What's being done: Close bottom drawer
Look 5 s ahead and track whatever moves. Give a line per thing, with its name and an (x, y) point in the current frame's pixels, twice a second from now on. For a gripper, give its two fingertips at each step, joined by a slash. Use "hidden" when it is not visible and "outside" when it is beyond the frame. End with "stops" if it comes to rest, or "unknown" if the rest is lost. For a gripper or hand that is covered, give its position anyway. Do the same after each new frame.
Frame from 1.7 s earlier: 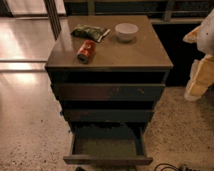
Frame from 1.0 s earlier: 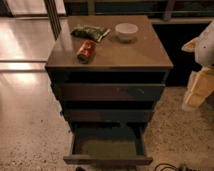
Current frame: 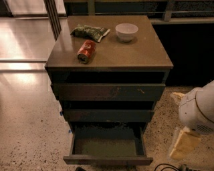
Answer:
robot gripper with yellow fingers: (173, 158)/(171, 95) (168, 158)/(167, 97) (153, 150)/(154, 97) (140, 143)/(142, 96) (132, 146)/(137, 100) (122, 150)/(130, 107) (117, 154)/(127, 113) (117, 151)/(125, 115) (117, 142)/(122, 122) (117, 141)/(119, 135) (115, 151)/(117, 147)

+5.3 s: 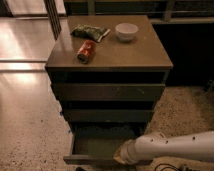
robot gripper with yellow fingers: (114, 158)/(115, 155) (112, 159)/(114, 156) (111, 160)/(112, 157) (110, 162)/(111, 158) (108, 163)/(109, 160) (107, 167)/(108, 164) (106, 170)/(107, 169) (105, 170)/(107, 168) (106, 167)/(107, 165) (106, 165)/(108, 162) (106, 164)/(108, 161)

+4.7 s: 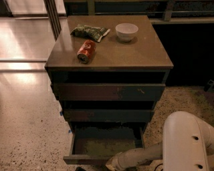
dark gray cabinet drawer: (108, 145) (108, 144) (108, 139) (108, 134) (108, 131) (108, 130) (108, 128) (108, 127) stops
robot gripper with yellow fingers: (106, 165)/(107, 163) (106, 163)/(108, 160) (107, 158)/(108, 155) (107, 152)/(109, 150) (108, 149)/(109, 147) (108, 146)/(110, 143) (109, 144)/(111, 142) (110, 143)/(112, 141) (111, 143)/(112, 140) (112, 143)/(114, 140) (114, 145)/(116, 142)

